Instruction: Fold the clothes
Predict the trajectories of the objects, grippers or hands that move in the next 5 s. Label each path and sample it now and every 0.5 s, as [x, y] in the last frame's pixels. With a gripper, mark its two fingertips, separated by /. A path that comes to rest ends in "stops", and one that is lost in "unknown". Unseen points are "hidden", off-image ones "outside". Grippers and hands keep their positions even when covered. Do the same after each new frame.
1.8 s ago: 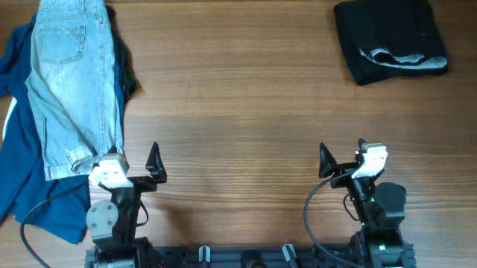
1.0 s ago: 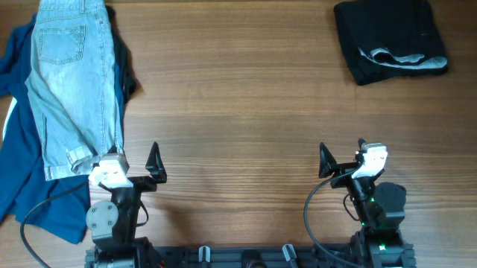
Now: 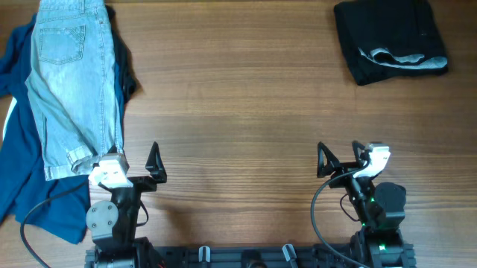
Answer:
light blue denim shorts: [76, 83] [76, 83] [76, 83] [76, 83] [76, 83] [76, 83] [75, 81] [117, 80] [160, 95] [182, 120] [191, 130]
robot's left gripper: [116, 147]/[154, 144] [111, 132]/[149, 126] [93, 93]/[134, 81] [106, 126]/[134, 111] [95, 141]/[117, 126] [108, 152]/[117, 146] [107, 126]/[108, 126] [148, 92]/[148, 92] [209, 130]/[230, 137] [176, 73]/[203, 62] [195, 79]/[214, 73]
robot's right gripper: [320, 144]/[351, 143] [316, 134]/[348, 134] [320, 126]/[355, 130] [317, 127]/[351, 131] [316, 130]/[350, 134] [316, 130]/[350, 135] [316, 129]/[350, 134] [316, 129]/[350, 133] [317, 128]/[351, 133] stops

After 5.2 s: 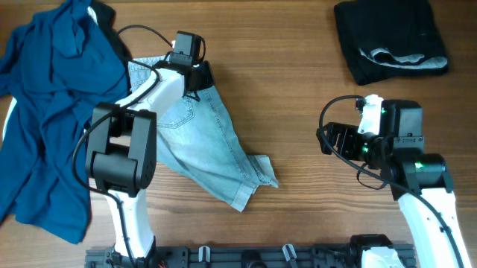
light blue denim shorts: [191, 130] [193, 128] [257, 93] [233, 104] [233, 106] [233, 106] [233, 106] [246, 112] [266, 119] [264, 118] [262, 118]
robot's left gripper: [200, 80]/[208, 78] [207, 80]/[208, 80] [242, 16]/[243, 17] [161, 9]/[194, 2] [160, 92]/[191, 77] [155, 93]/[186, 78] [155, 94]/[186, 79] [155, 94]/[186, 79] [199, 105]/[233, 99] [225, 130]/[236, 129] [185, 66]/[185, 66]
robot's right gripper: [318, 132]/[352, 137] [318, 132]/[352, 137] [337, 118]/[372, 131] [334, 115]/[370, 126] [283, 123]/[312, 113] [257, 112]/[274, 100] [256, 118]/[277, 102] [277, 92]/[277, 91] [338, 86]/[339, 86] [363, 98]/[364, 98] [344, 89]/[345, 89]

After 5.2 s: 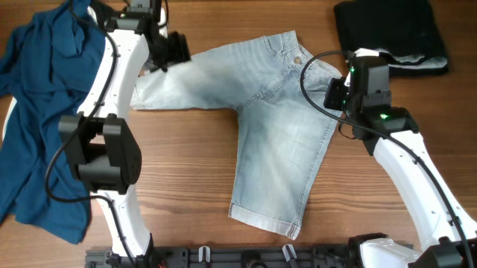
light blue denim shorts: [261, 118] [276, 125] [263, 116] [242, 103] [247, 108] stops
robot's left gripper: [164, 65]/[189, 58] [218, 151]/[252, 152] [247, 181]/[247, 181] [174, 111]/[175, 110] [167, 144]/[193, 137] [196, 153]/[221, 169] [192, 178]/[204, 187] [170, 178]/[170, 178] [175, 179]/[193, 187] [184, 182]/[202, 189] [188, 182]/[204, 189]
robot's right gripper: [338, 85]/[339, 85] [366, 105]/[367, 105] [367, 109]/[368, 109] [342, 119]/[343, 120] [342, 132]/[343, 132] [342, 130]/[345, 132] [337, 116]/[368, 137] [337, 144]/[363, 168] [323, 145]/[339, 165] [327, 149]/[337, 161] [333, 153]/[335, 156]

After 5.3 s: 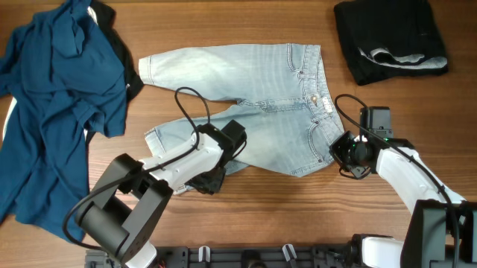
light blue denim shorts: [249, 110] [249, 110] [250, 106] [249, 107] [251, 107] [258, 106] [264, 102] [270, 98] [274, 95] [274, 95] [268, 100]
robot's left gripper: [190, 182]/[203, 188] [187, 182]/[203, 187] [202, 145]/[211, 148] [189, 161]/[204, 165] [201, 173]/[201, 173] [170, 162]/[170, 162] [168, 132]/[168, 132] [177, 79]/[182, 79] [146, 72]/[181, 66] [174, 102]/[199, 97] [187, 102]/[190, 101]
robot's right gripper: [333, 154]/[335, 157] [333, 154]/[335, 158] [333, 155]/[335, 158] [333, 155]/[335, 158] [334, 157]/[334, 158] [360, 141]/[361, 142] [375, 110]/[376, 111] [357, 64]/[357, 65] [344, 59]/[365, 80] [345, 103]/[372, 123] [344, 105]/[371, 126]

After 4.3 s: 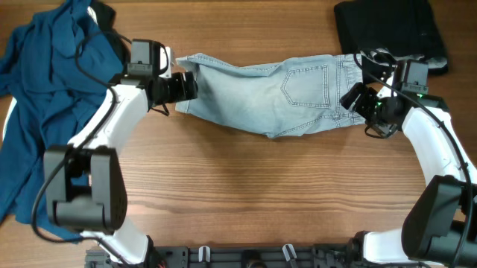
light blue denim shorts: [274, 95] [274, 95] [259, 109] [259, 111] [259, 111] [259, 112] [257, 118] [257, 124] [264, 125] stops
robot's left gripper: [167, 93]/[196, 87] [175, 97]/[199, 92] [156, 114]/[167, 109] [141, 100]/[172, 88] [149, 89]/[178, 84] [162, 89]/[182, 87] [153, 95]/[155, 95] [119, 124]/[154, 112] [167, 121]/[201, 116] [191, 142]/[224, 139] [196, 133]/[227, 125]
robot's right gripper: [342, 100]/[368, 121] [345, 105]/[371, 125] [345, 107]/[370, 125] [346, 109]/[372, 128] [346, 105]/[368, 118] [343, 109]/[349, 111] [350, 118]/[351, 118] [351, 119]/[352, 119] [367, 113]/[379, 121] [344, 119]/[374, 129] [330, 117]/[355, 123]

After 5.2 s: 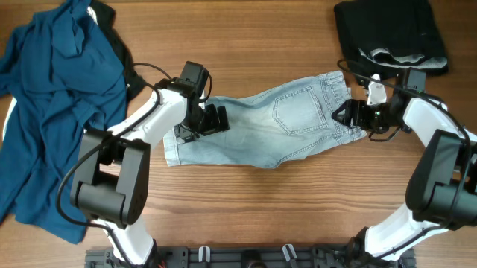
light blue denim shorts: [265, 124] [244, 126] [236, 127] [234, 127] [231, 128] [229, 122] [233, 112] [255, 89] [268, 83] [279, 82] [285, 82]
robot's left gripper: [196, 138]/[227, 129] [184, 135]/[215, 123] [162, 133]/[192, 117] [160, 134]/[190, 119] [163, 136]/[193, 122] [171, 141]/[201, 126] [128, 141]/[156, 120] [139, 137]/[168, 118] [183, 101]/[209, 95] [203, 89]/[203, 89] [217, 98]/[217, 98]
robot's right gripper: [333, 116]/[353, 122] [346, 117]/[369, 127] [327, 123]/[347, 127] [307, 128]/[316, 128] [313, 130]/[315, 130] [324, 90]/[326, 90] [244, 92]/[247, 91] [293, 77]/[296, 77] [335, 71]/[338, 71] [335, 75]/[338, 75] [332, 48]/[335, 48]

